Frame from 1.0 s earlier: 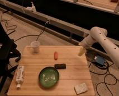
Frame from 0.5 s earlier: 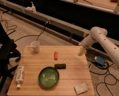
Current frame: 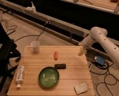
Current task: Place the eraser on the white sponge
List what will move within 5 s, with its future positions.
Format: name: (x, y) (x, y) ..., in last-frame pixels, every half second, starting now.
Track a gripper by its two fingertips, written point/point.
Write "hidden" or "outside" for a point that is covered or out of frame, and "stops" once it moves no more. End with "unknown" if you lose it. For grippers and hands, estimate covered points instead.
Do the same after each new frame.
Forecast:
black rectangular eraser: (60, 66) (60, 66) (60, 66) (60, 66) (60, 66) (60, 66) (60, 66) (60, 66) (60, 66) (60, 65) (63, 65)
robot's right gripper: (79, 56)/(79, 46) (79, 56)/(79, 46) (79, 56)/(79, 46) (77, 56)/(77, 46) (72, 59)/(72, 49) (66, 65)/(64, 54) (66, 66)/(63, 55) (63, 70)/(62, 60) (63, 72)/(61, 62) (63, 67)/(63, 64) (66, 65)/(66, 64)

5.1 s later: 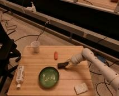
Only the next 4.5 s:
black rectangular eraser: (63, 65) (69, 67) (74, 71) (76, 75) (76, 77) (78, 80) (80, 84) (81, 87) stops
robot's right gripper: (66, 65)/(66, 64) (72, 66)/(72, 65) (77, 71)/(77, 70) (80, 76)/(80, 75) (80, 76)/(80, 75) (81, 78)/(81, 77) (84, 84)/(83, 83) (86, 90)/(84, 85) (88, 94)/(84, 80) (88, 94)/(84, 79)

